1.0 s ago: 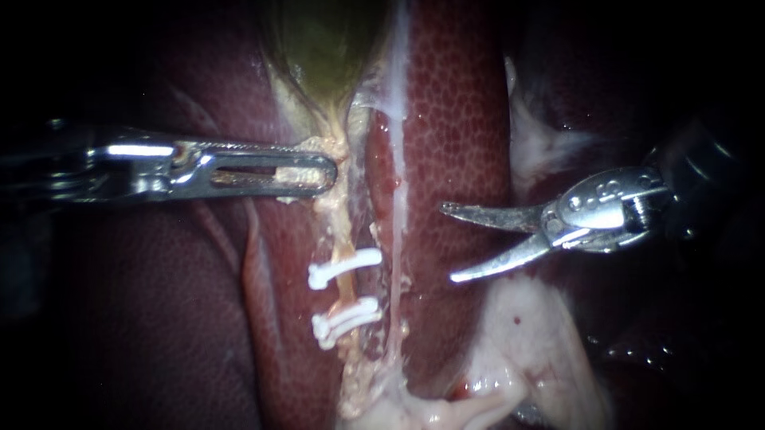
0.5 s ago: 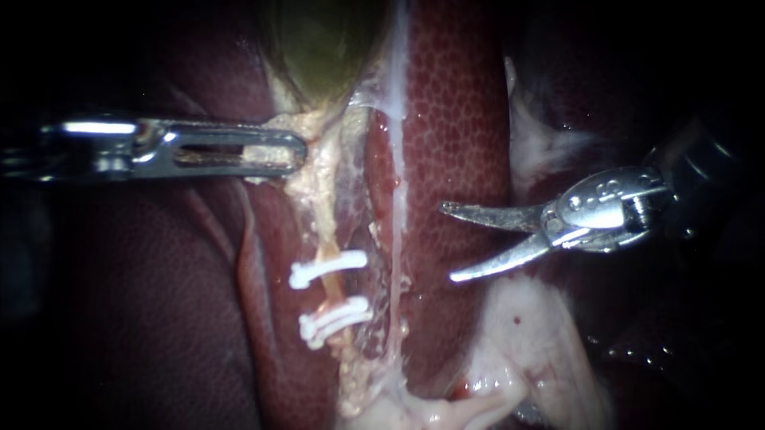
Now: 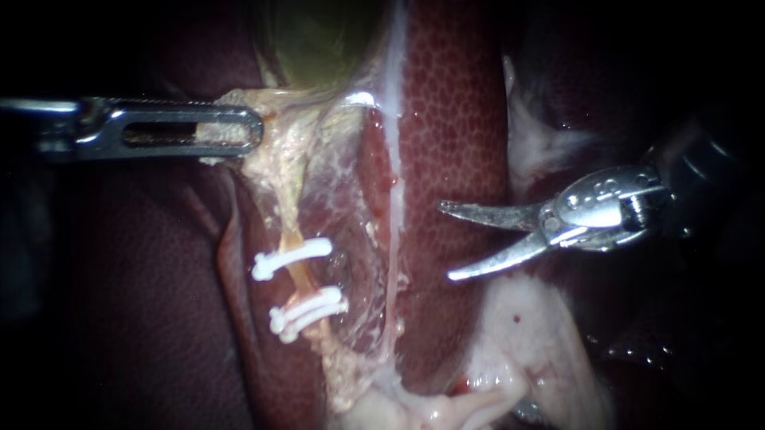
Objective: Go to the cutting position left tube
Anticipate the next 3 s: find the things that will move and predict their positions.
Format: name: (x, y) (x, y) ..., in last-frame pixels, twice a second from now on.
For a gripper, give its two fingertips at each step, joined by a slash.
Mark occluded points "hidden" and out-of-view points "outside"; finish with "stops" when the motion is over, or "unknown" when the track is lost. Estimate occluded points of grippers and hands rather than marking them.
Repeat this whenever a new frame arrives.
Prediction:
right gripper: (438, 205)/(448, 276) (380, 228)/(384, 293) (328, 258)/(325, 317) (308, 270)/(294, 325) (292, 278)/(269, 328) (269, 282)/(243, 327) (255, 283)/(228, 324)

